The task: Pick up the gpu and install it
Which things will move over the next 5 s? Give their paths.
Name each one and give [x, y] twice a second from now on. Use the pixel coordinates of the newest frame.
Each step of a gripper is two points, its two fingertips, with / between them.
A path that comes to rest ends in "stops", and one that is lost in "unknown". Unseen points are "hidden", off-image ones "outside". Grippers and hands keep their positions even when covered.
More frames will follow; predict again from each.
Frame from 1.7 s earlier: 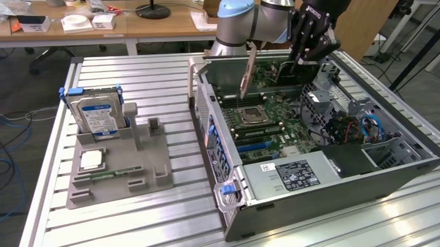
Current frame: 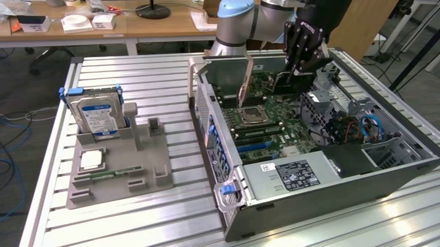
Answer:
green graphics card with black heatsink: [275, 84] [274, 85] [274, 86] [274, 86] [273, 88] [272, 91] [270, 94] [269, 97] [268, 101] [267, 104] [267, 108]
gripper: [286, 77]/[290, 82] [286, 80]/[289, 85] [286, 80]/[289, 85] [286, 80]/[289, 85] [285, 82]/[288, 87] [284, 85]/[287, 90] [282, 88]/[285, 93] [281, 92]/[284, 97] [280, 95]/[283, 100] [280, 98]/[283, 104] [280, 102]/[283, 107]

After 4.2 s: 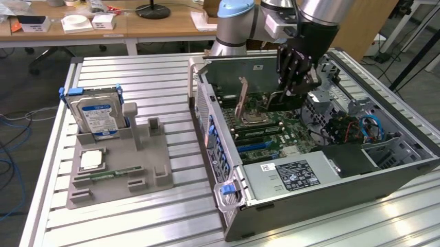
green graphics card with black heatsink: [267, 102] [267, 106] [266, 109] [265, 112] [264, 115] [263, 118] [262, 121] [261, 123] [259, 125] [257, 128] [255, 130]
gripper: [280, 96]/[283, 101] [280, 100]/[283, 105] [279, 103]/[283, 108] [277, 106]/[281, 111] [276, 109]/[279, 115] [275, 112]/[278, 117] [273, 115]/[276, 120] [271, 118]/[274, 123] [269, 120]/[272, 126] [266, 123]/[269, 128] [264, 125]/[267, 131]

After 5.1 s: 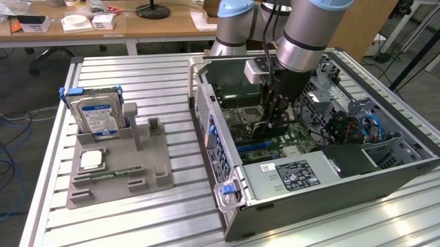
green graphics card with black heatsink: [255, 130] [255, 131] [255, 132] [254, 133] [254, 134] [253, 136] stops
gripper: [264, 126]/[266, 131] [263, 127]/[266, 132] [264, 128]/[267, 133] [263, 129]/[266, 134] [262, 130]/[265, 136] [261, 132]/[264, 137] stops

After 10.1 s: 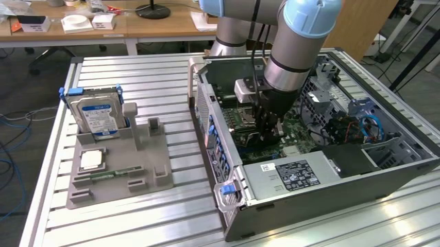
gripper: [257, 138]/[259, 143] [256, 138]/[259, 144] [256, 138]/[259, 144] [255, 135]/[261, 146] [255, 129]/[263, 145] [257, 124]/[265, 141] [257, 125]/[264, 140] [259, 129]/[262, 137] [260, 132]/[261, 134] stops

